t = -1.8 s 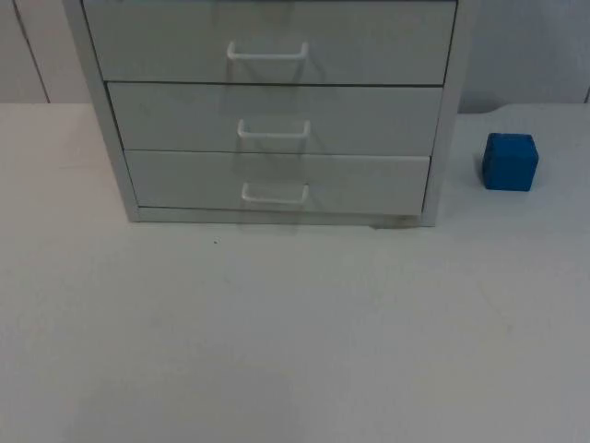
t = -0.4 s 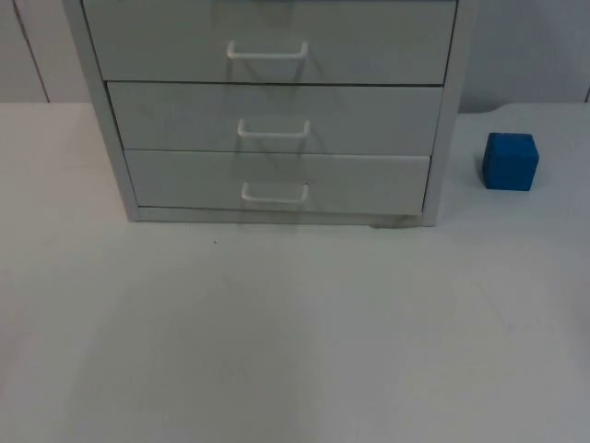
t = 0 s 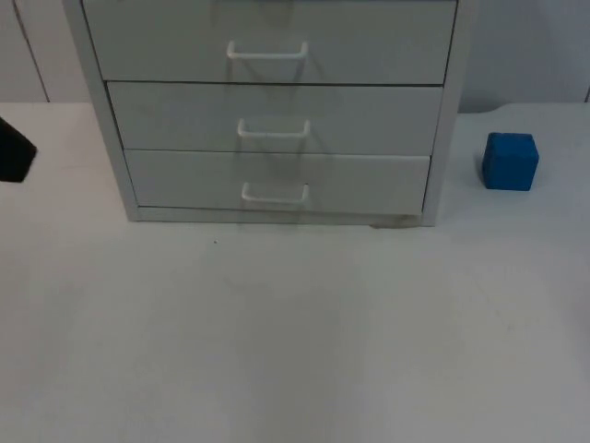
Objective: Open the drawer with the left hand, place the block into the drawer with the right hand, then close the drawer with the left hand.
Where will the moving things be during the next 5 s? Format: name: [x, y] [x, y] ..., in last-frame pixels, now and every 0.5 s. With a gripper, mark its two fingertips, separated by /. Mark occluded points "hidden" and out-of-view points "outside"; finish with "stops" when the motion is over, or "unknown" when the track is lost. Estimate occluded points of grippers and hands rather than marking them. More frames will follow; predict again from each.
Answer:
gray drawer with white handle: [277, 183] [277, 183] [277, 183] [277, 183] [277, 183] [277, 183] [275, 190] [269, 212] [263, 235] [262, 238] [261, 240]
robot's left gripper: outside [172, 151]/[185, 227] [270, 209]/[271, 268] [306, 206]/[300, 259] [274, 187]/[271, 236] [276, 199]/[272, 248] [277, 201]/[275, 237] [273, 217]/[273, 221] [257, 329]/[257, 334] [252, 349]/[251, 354] [238, 339]/[231, 398]

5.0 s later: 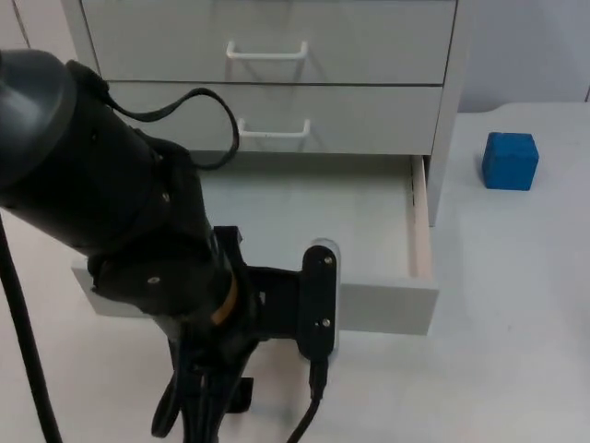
blue block: [510, 162] [510, 162] [510, 162] [510, 162] [510, 162] [510, 162] [510, 162] [510, 162] [511, 162] [512, 162] [547, 105]
robot's left gripper: [236, 337]/[230, 398] [237, 268]/[256, 329] [142, 225]/[196, 250] outside outside outside outside outside outside outside outside
robot's right gripper: outside outside outside outside outside outside outside [537, 142]/outside [497, 148]/[567, 142] [484, 162]/[542, 161] [524, 104]/[563, 103]

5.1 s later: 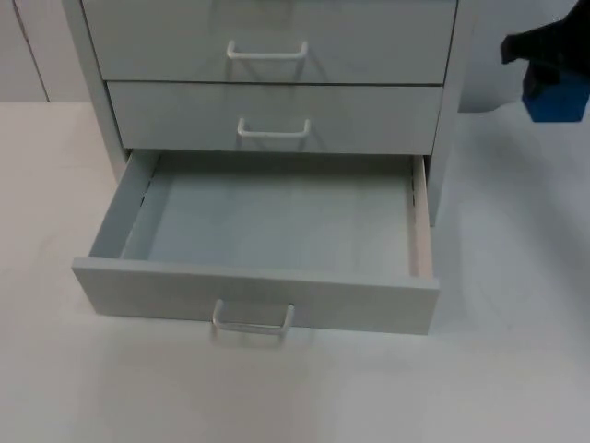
blue block: [556, 90] hidden hidden [527, 183] [409, 182] [333, 216] [301, 226] stops
robot's right gripper: [536, 91]/[578, 91] outside outside [529, 184]/[581, 187] [349, 154]/[400, 151] [278, 207]/[321, 203] [272, 228]/[323, 221] [275, 152]/[337, 146] [340, 246]/[402, 225] [419, 236]/[478, 223] outside

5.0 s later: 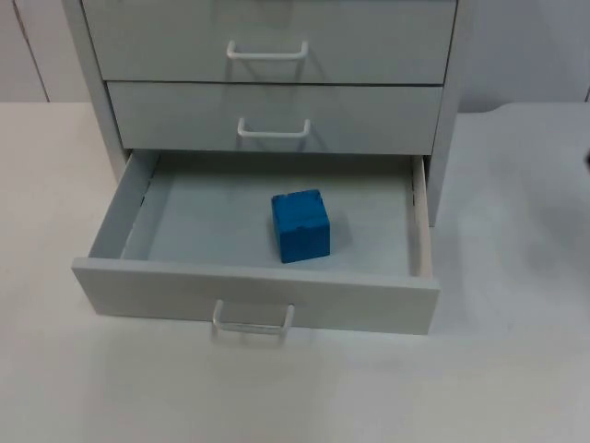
gray drawer with white handle: [261, 240] [261, 240] [261, 240] [261, 240] [261, 240] [261, 240] [261, 240] [261, 240] [266, 221] [273, 199] [277, 186]
blue block: [301, 226] [301, 226] [301, 226] [301, 226] [301, 226] [301, 226] [301, 226] [301, 226] [303, 196] hidden hidden
robot's left gripper: outside outside outside outside [120, 208]/[120, 208] [228, 301]/[228, 301] [218, 315]/[218, 315] [233, 308]/[233, 308] [257, 277]/[257, 277] [245, 201]/[245, 201] [234, 184]/[234, 184]

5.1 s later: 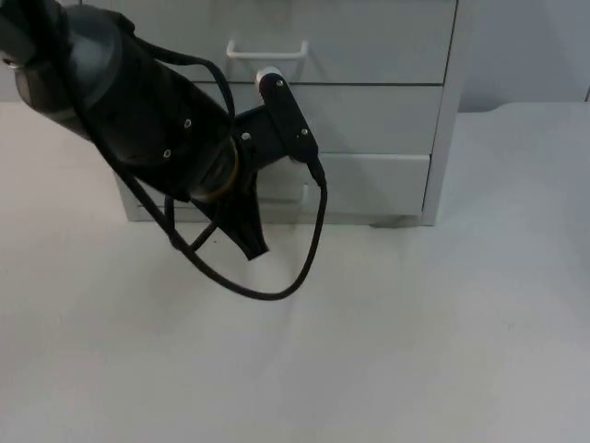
robot's left gripper: [235, 191]/[235, 191] [238, 222]/[238, 222] [204, 175]/[204, 175] [12, 160]/[12, 160] outside outside outside outside outside outside outside

